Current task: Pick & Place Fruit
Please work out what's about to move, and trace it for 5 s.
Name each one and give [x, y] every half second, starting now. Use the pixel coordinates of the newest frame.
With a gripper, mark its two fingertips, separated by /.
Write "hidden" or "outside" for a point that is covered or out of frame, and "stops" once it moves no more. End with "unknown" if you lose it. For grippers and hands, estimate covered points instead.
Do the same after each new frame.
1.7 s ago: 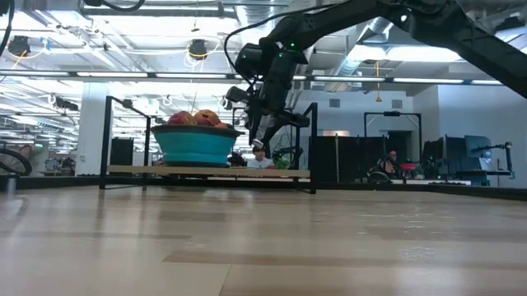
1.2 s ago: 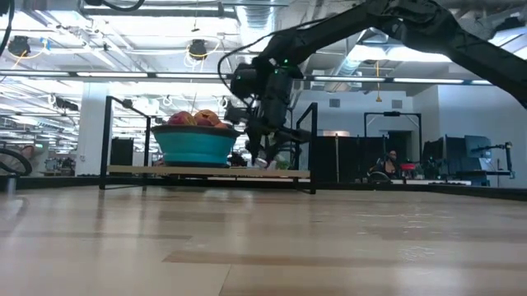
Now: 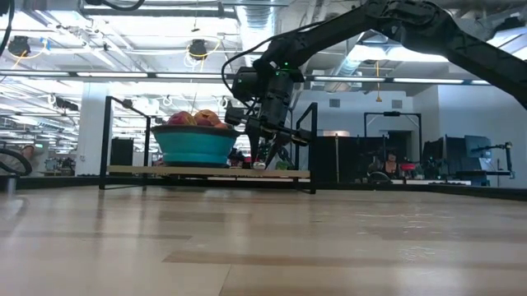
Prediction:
small silver container: [259, 165] [263, 163] [268, 160] [273, 164] stops
teal bowl of fruit: [196, 145] [196, 145] [196, 145] [196, 145] [192, 143] [185, 141] [188, 145] stops
robot's left gripper: outside outside outside outside outside outside outside outside outside outside [135, 10]/outside
robot's right gripper: [253, 166]/[263, 169] [248, 150]/[258, 153] [265, 157]/[275, 158] [261, 158]/[276, 160] [243, 136]/[259, 141] [231, 127]/[241, 132] [223, 124]/[233, 129] [222, 12]/[223, 26] outside outside outside

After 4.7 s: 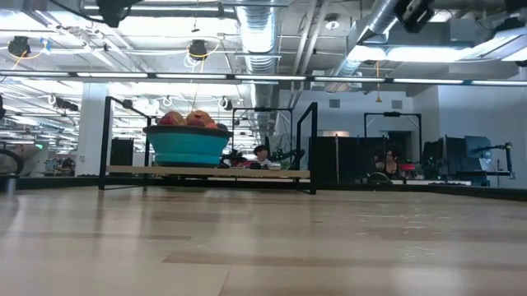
robot's left gripper: outside [122, 17]/[119, 13] [118, 18]/[118, 18] [127, 37]/[127, 37] [132, 56]/[131, 56] [134, 71]/[134, 71] [135, 72]/[135, 72] [135, 71]/[135, 71] [135, 71]/[135, 71] [138, 60]/[138, 60] [131, 67]/[131, 66]
robot's right gripper: outside outside outside outside [433, 36]/[433, 36] [405, 80]/[405, 80] [417, 73]/[417, 73] [422, 69]/[421, 69] stops

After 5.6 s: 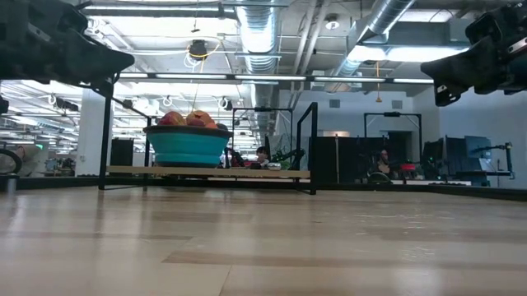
robot's left gripper: [133, 62]/[133, 62] [138, 67]/[138, 67] [140, 78]/[140, 78] [141, 84]/[141, 84] [141, 83]/[141, 83] [141, 82]/[141, 81] [142, 77]/[142, 77] stops

